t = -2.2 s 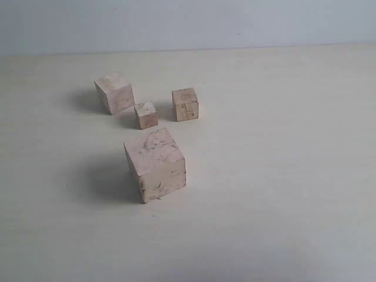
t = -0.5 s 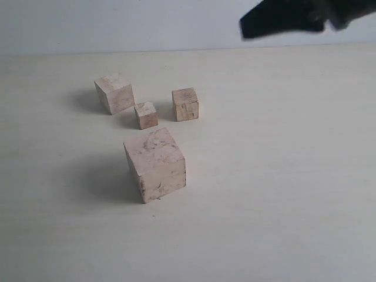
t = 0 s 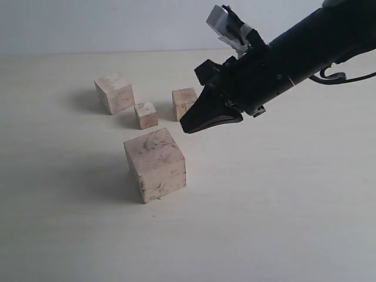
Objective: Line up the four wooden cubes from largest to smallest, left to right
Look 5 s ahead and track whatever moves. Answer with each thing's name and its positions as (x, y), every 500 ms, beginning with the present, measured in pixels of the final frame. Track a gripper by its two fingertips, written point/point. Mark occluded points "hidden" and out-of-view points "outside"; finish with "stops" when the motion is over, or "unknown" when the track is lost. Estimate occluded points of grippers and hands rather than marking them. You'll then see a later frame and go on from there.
largest wooden cube: (155, 165) (155, 165) (155, 165) (155, 165) (155, 165) (151, 159) (134, 144) (119, 138) (119, 143) stops
robot's right gripper: (183, 128)/(183, 128) (125, 90)/(130, 95) (122, 110)/(127, 109) (142, 109)/(172, 100) (124, 164)/(180, 145) (132, 174)/(176, 158) (102, 136)/(128, 100) (121, 159)/(126, 123) (118, 161)/(122, 125) (115, 160)/(122, 115) (95, 114)/(115, 68)

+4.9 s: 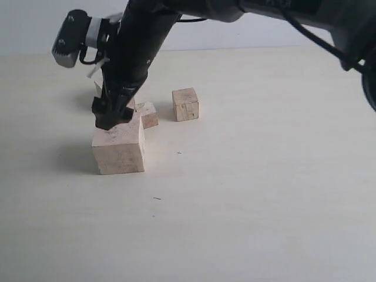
second-largest wooden cube: (115, 93) (115, 93) (115, 93) (115, 93) (115, 93) (115, 93) (117, 94) (114, 83) (138, 99) (168, 126) (182, 112)
robot's right gripper: (101, 128)/(114, 81) (102, 86)/(138, 50) (82, 59)/(124, 31) (83, 66)/(124, 46) (97, 74)/(137, 59) (96, 88)/(135, 73) (98, 94)/(133, 79) (101, 84)/(128, 73) (152, 48)/(175, 27) (171, 131)/(176, 106) (184, 110)/(189, 88)

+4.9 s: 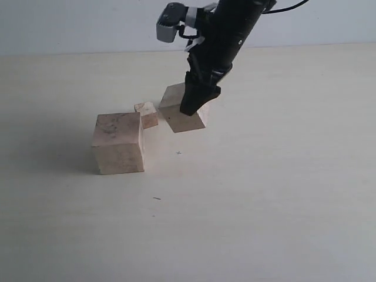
second-largest wooden cube: (184, 107) (174, 130) (169, 146) (165, 151) (169, 145) (171, 144) (171, 144) (171, 144) (170, 143) (162, 144) (157, 146)
robot's right gripper: (184, 112)/(190, 90) (184, 134)/(186, 113) (177, 158)/(176, 138) (173, 160)/(173, 141) (178, 153)/(182, 132) (173, 142)/(178, 121) (214, 112)/(225, 92) (198, 146)/(210, 133) (191, 139)/(203, 128) (183, 142)/(195, 131) (176, 143)/(188, 132)

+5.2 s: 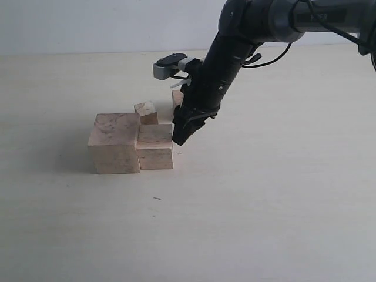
second-smallest wooden cube: (185, 105) (185, 105) (185, 105) (185, 105) (185, 105) (185, 105) (185, 105) (185, 105) (190, 105) (210, 101) (226, 97)
smallest wooden cube: (146, 115) (146, 115) (146, 115) (146, 115) (146, 115) (146, 115) (146, 115) (145, 115) (155, 110) hidden (199, 87)
robot's right gripper: (176, 143)/(188, 132) (179, 127)/(190, 115) (157, 64)/(174, 55) (128, 65)/(137, 62) (118, 83)/(119, 83) (122, 100)/(124, 99) (141, 107)/(142, 106) (140, 109)/(142, 108) (125, 117)/(127, 117) (168, 108)/(170, 107) (196, 85)/(197, 85)

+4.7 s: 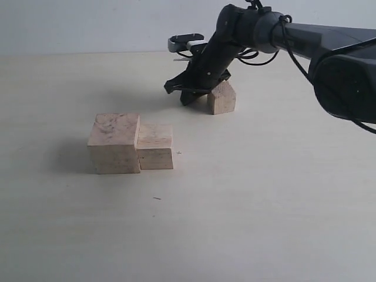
second-smallest wooden cube: (222, 98) (230, 97) (230, 97) (230, 97) (236, 104) (221, 110) (212, 119) (200, 133) (189, 147) stops
robot's right gripper: (185, 102)/(186, 102) (208, 56)/(208, 56) (236, 83)/(242, 81) (207, 97)/(247, 85) (221, 105)/(242, 97) (218, 113)/(231, 99) (214, 143)/(212, 121) (196, 157)/(192, 133) (196, 160)/(192, 136) (194, 160)/(193, 131) (192, 127)/(197, 98)

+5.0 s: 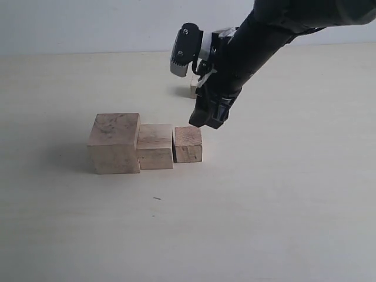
smallest wooden cube: (199, 87) (199, 87) (199, 87) (199, 87) (199, 87) (199, 87) (199, 87) (199, 87) (204, 88) (212, 90) (224, 96)
robot's right gripper: (193, 124)/(200, 95) (211, 130)/(220, 105) (205, 146)/(216, 122) (204, 146)/(215, 123) (200, 99)/(214, 79) (183, 50)/(207, 46) (180, 59)/(209, 60) (183, 78)/(216, 79) (184, 79)/(211, 82) (203, 82)/(223, 82) (213, 90)/(232, 83)

